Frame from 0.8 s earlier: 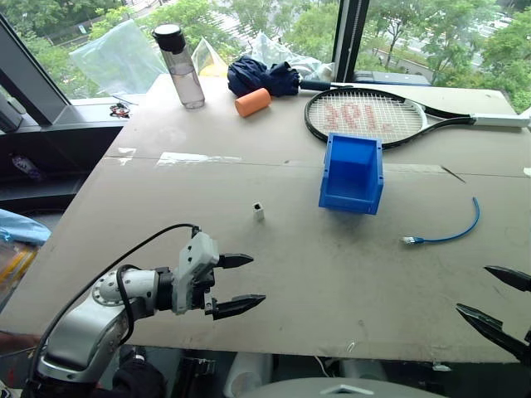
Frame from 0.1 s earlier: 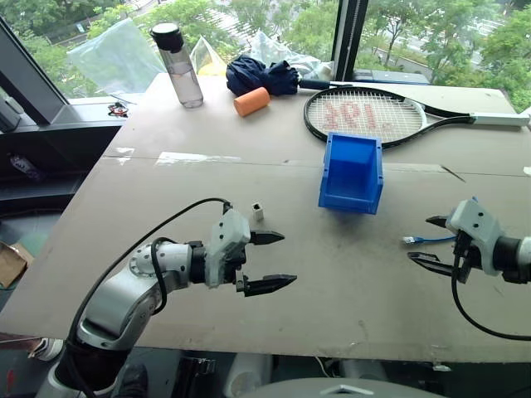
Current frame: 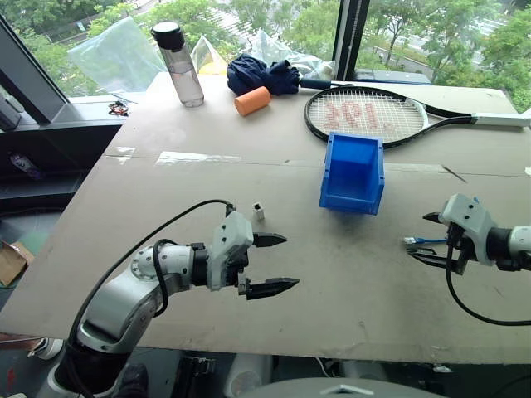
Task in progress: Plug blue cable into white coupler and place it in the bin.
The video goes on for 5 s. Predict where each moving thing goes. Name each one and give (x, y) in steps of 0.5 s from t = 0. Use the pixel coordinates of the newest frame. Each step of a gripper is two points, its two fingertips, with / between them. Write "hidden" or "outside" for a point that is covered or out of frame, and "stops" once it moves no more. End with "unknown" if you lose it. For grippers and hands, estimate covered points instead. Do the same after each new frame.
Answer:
blue ethernet cable: (454, 235) (450, 237) (417, 240) (383, 249) (380, 252) (379, 247) (373, 221) (375, 221) (376, 222) (381, 223) (393, 216)
left gripper: (288, 240)/(300, 280) (286, 239)/(300, 281) (280, 232)/(296, 273) (298, 228)/(310, 266) (318, 238)/(323, 265) (325, 250)/(328, 257) (320, 235)/(324, 240) (284, 215)/(296, 225) (248, 195)/(268, 211) (244, 191)/(263, 211) (262, 204)/(271, 218)
right gripper: (422, 217)/(407, 250) (409, 230)/(402, 247) (368, 236)/(366, 246) (364, 239)/(354, 267) (399, 256)/(375, 295) (401, 260)/(371, 298) (348, 232)/(327, 250) (338, 233)/(324, 245) (329, 233)/(322, 240) (328, 234)/(324, 239) (335, 229)/(330, 234)

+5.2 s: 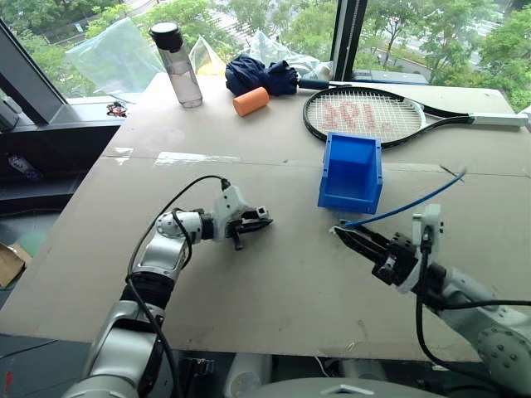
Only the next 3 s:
blue ethernet cable: (402, 209) (339, 177) (315, 176) (318, 177) (317, 179) (297, 180) (309, 180)
white cable coupler: (261, 215) (296, 234) (295, 238) (297, 239) (298, 239) (296, 239) (294, 237)
left gripper: (269, 213)/(273, 221) (302, 232)/(306, 244) (301, 236)/(305, 248) (303, 237)/(307, 249) (304, 237)/(308, 249) (302, 237)/(306, 249) (310, 218)/(316, 250)
right gripper: (339, 222)/(334, 228) (303, 221)/(301, 232) (293, 222)/(293, 234) (296, 226)/(296, 236) (300, 227)/(300, 238) (295, 228)/(296, 239) (291, 228)/(290, 237)

